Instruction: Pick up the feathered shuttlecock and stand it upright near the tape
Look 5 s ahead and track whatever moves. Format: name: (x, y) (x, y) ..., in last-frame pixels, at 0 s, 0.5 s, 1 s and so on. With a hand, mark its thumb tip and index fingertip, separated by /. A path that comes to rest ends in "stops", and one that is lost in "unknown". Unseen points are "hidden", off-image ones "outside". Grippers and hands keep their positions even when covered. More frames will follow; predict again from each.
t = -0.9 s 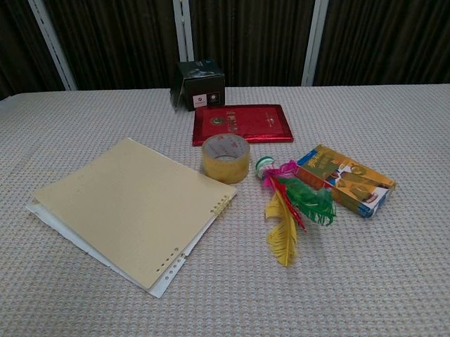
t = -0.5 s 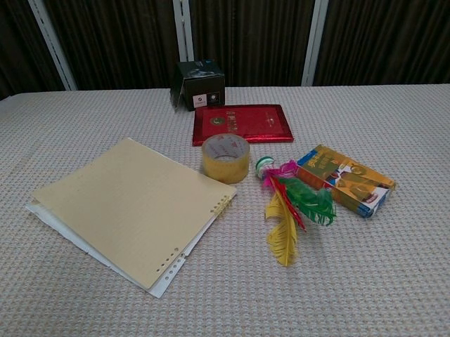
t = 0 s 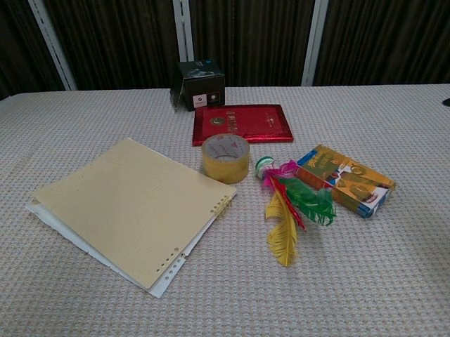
colorful feathered shuttlecock: (292, 203) (292, 203) (292, 203) (292, 203) (292, 203) (290, 201) (287, 189) (282, 174) (276, 152) (271, 132) (270, 120)
five-fingered robot hand: outside (375, 229)/(349, 183) (320, 241)/(296, 198) (291, 254)/(269, 217) (292, 242)/(276, 213) (279, 229)/(277, 207) (280, 206)/(286, 191) (271, 167)/(279, 155) (259, 145)/(265, 134) (256, 125)/(242, 112) (256, 101)/(224, 65)

